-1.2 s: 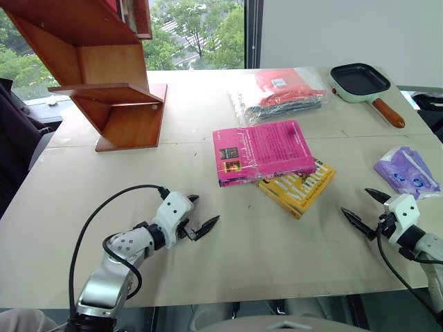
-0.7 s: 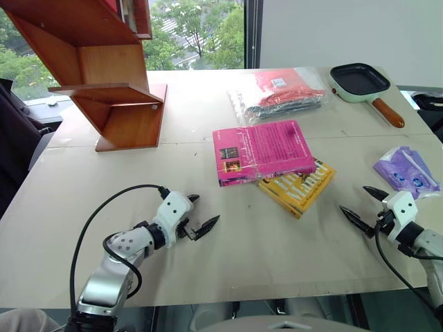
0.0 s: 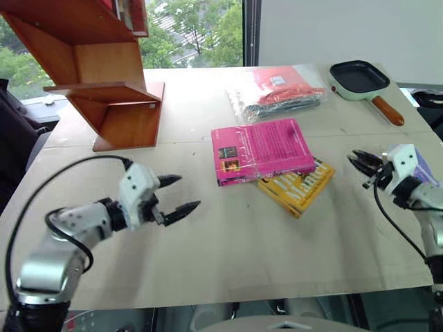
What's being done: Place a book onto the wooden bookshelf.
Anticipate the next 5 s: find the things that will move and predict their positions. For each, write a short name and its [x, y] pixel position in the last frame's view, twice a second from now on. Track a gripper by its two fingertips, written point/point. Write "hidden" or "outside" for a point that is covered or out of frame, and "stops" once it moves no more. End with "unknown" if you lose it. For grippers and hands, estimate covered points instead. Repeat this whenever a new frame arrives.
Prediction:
pink book: [262, 151] [257, 150] [254, 150] [251, 150] [247, 153] [251, 154] [257, 154] [262, 154] [262, 134] [253, 85] [212, 48]
left gripper: [182, 177]/[201, 201] [178, 164]/[195, 191] [175, 156]/[194, 183] [173, 151]/[194, 175] [176, 155]/[196, 179] [197, 176]/[214, 190] [225, 184]/[234, 187] [245, 161]/[245, 172] [247, 135]/[247, 153] [232, 104]/[238, 114] [182, 73]/[186, 71]
right gripper: [347, 156]/[352, 151] [289, 119]/[291, 114] [272, 116]/[275, 111] [267, 120]/[270, 116] [277, 128]/[280, 125] [302, 139]/[305, 135] [329, 177]/[335, 159] [338, 223]/[353, 188] [342, 216]/[362, 180] [351, 192]/[369, 157] [355, 158]/[367, 125]

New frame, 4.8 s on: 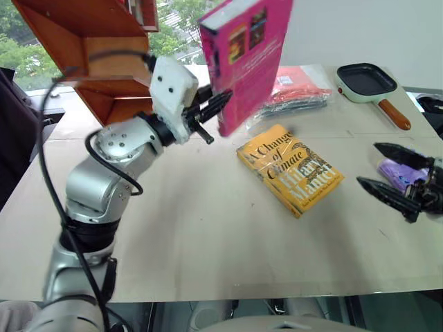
pink book: [247, 55] [159, 36] [125, 47] [91, 54] [84, 60] [84, 70] [91, 70] [94, 69] [95, 69] [91, 69] [87, 69]
left gripper: [223, 86]/[232, 91] [121, 53]/[118, 39] [88, 60]/[80, 41] [56, 67]/[47, 49] [48, 60]/[51, 62] [45, 48]/[68, 84] [87, 58]/[116, 82] [153, 68]/[184, 77] [193, 70]/[215, 67] [178, 70]/[190, 68] [179, 72]/[184, 71]
right gripper: [356, 178]/[374, 144] [354, 128]/[358, 97] [347, 114]/[346, 85] [334, 115]/[333, 87] [330, 118]/[331, 90] [328, 124]/[332, 95] [331, 135]/[338, 106] [335, 147]/[347, 118] [338, 156]/[351, 126] [343, 157]/[347, 125] [347, 162]/[339, 127]

